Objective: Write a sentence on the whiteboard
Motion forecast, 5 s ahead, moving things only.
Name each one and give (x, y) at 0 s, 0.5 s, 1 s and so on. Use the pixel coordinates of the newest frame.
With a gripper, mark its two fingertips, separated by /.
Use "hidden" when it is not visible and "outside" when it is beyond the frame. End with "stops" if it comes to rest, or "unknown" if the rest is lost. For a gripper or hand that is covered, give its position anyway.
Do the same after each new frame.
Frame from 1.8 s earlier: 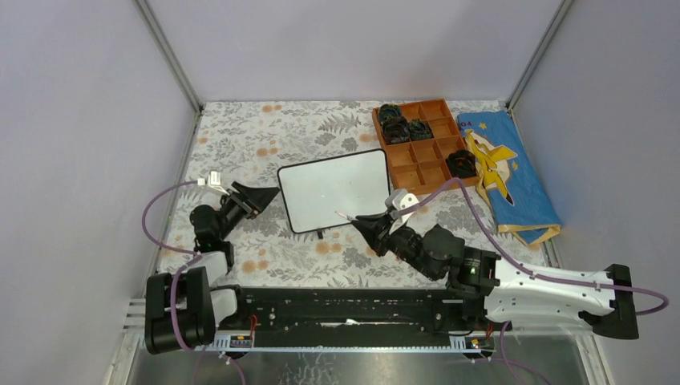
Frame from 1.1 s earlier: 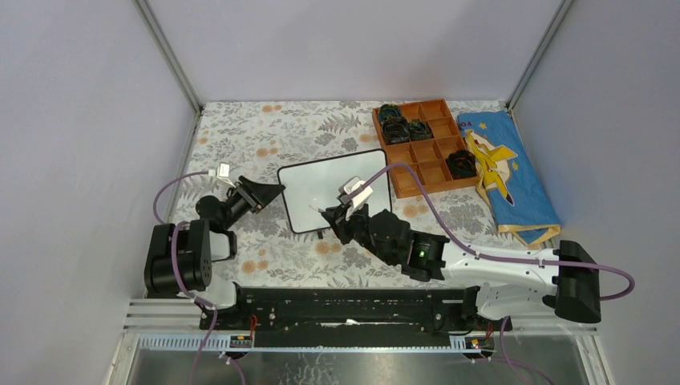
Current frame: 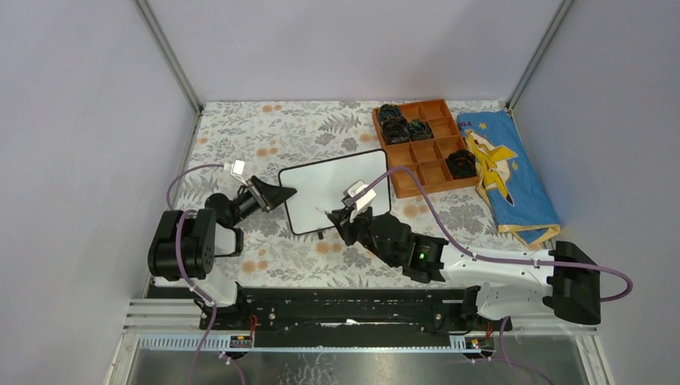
white marker with red tip: (331, 216) (332, 214) (331, 210) (330, 205) (340, 208) (343, 207) (335, 208) (327, 209) (322, 204) stops
robot's left gripper: (292, 187)/(294, 186) (292, 188)/(294, 188) (294, 189)/(295, 189) (299, 192)/(300, 192) (307, 199)/(309, 200) stops
robot's right gripper: (330, 213)/(331, 212) (333, 215)/(335, 213) (330, 209)/(332, 208) (328, 202)/(330, 201) (341, 206)/(343, 205) (343, 205)/(345, 204) (340, 208)/(342, 207) (324, 207)/(326, 205) stops

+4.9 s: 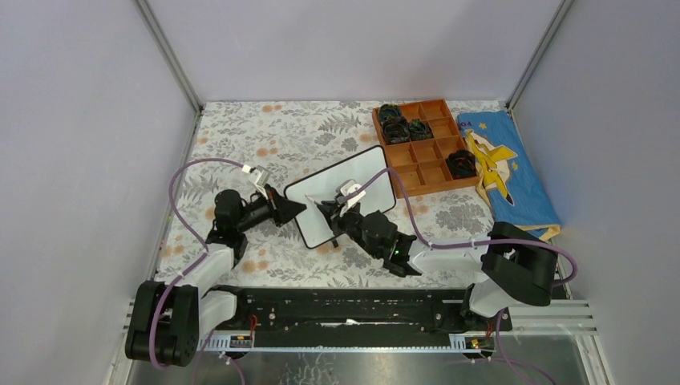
white marker with red tip: (320, 205) (324, 205) (325, 200) (325, 198) (327, 205) (331, 213) (331, 203) stops
robot's right gripper: (319, 203)/(321, 202) (326, 206)/(327, 204) (326, 198)/(328, 197) (325, 198)/(326, 196) (327, 205)/(328, 204) (331, 213)/(332, 211) (332, 204)/(334, 202) stops

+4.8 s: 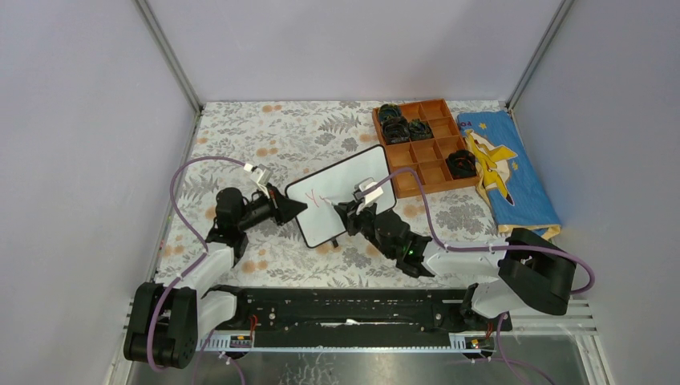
white marker with red tip: (337, 206) (335, 201) (335, 202) (339, 197) (343, 195) (342, 195) (346, 200) (349, 199) (349, 193) (349, 191) (355, 188)
robot's right gripper: (337, 204)/(338, 203) (335, 199)/(337, 198) (332, 202)/(334, 201) (340, 195)/(342, 194) (343, 193)/(344, 192) (342, 194)/(344, 193) (348, 201)/(350, 200) (349, 199)/(351, 198) (348, 191)/(350, 190) (350, 189)/(352, 189) (362, 182)/(364, 181)

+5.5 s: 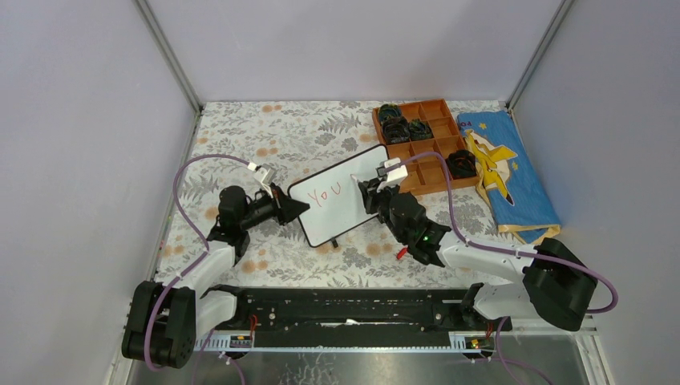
white marker with red tip: (361, 185) (360, 190) (368, 189) (372, 187) (370, 186) (369, 188) (370, 190) (372, 187) stops
robot's right gripper: (361, 183)/(363, 182) (359, 188)/(361, 188) (367, 188)/(369, 187) (372, 185)/(375, 185) (371, 185)/(373, 184) (368, 187)/(370, 186) (371, 189)/(373, 188) (372, 185)/(374, 184) stops

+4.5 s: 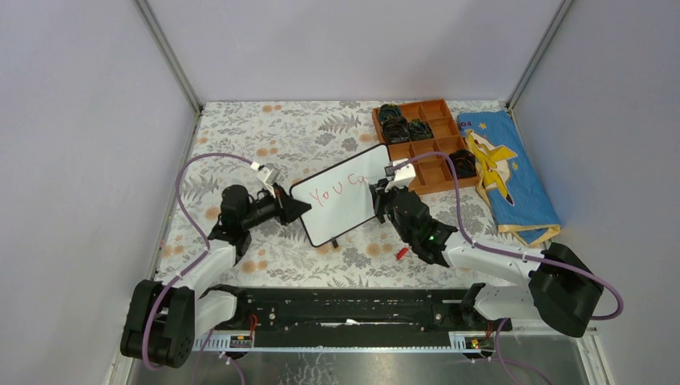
white marker with red tip: (373, 186) (376, 185) (378, 182) (379, 185) (379, 185) (377, 179) (381, 180) (384, 182) (382, 191) (372, 208) (348, 230)
robot's right gripper: (372, 185)/(374, 185) (376, 183)/(378, 183) (378, 179)/(380, 178) (378, 183)/(380, 182) (379, 183)/(381, 183) (377, 176)/(379, 176) (381, 173)/(384, 173) (384, 179)/(386, 178) (388, 180)/(391, 180) (373, 212)/(374, 211) (347, 228)/(348, 227)

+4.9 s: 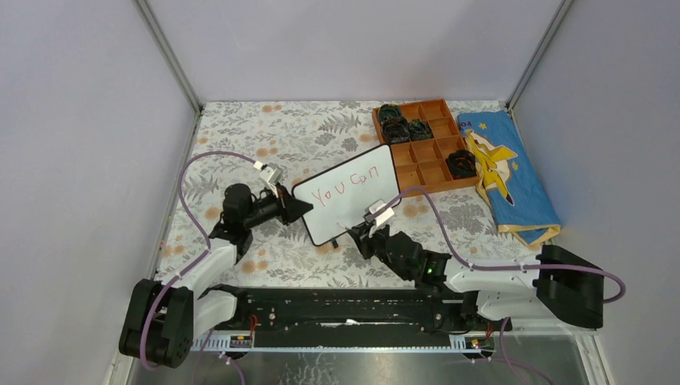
white marker with red tip: (351, 231) (335, 223) (335, 224) (337, 229) (338, 234) (335, 230) (332, 232) (331, 237) (335, 239) (337, 235) (339, 231)
robot's right gripper: (350, 229)/(351, 228) (334, 222)/(336, 220) (333, 223)/(335, 221) (336, 226)/(337, 225) (338, 234)/(339, 233) (333, 227)/(335, 226) (329, 230)/(331, 229) (331, 236)/(333, 234) (336, 235)/(338, 233) (336, 229)/(337, 228) (337, 225)/(339, 224)

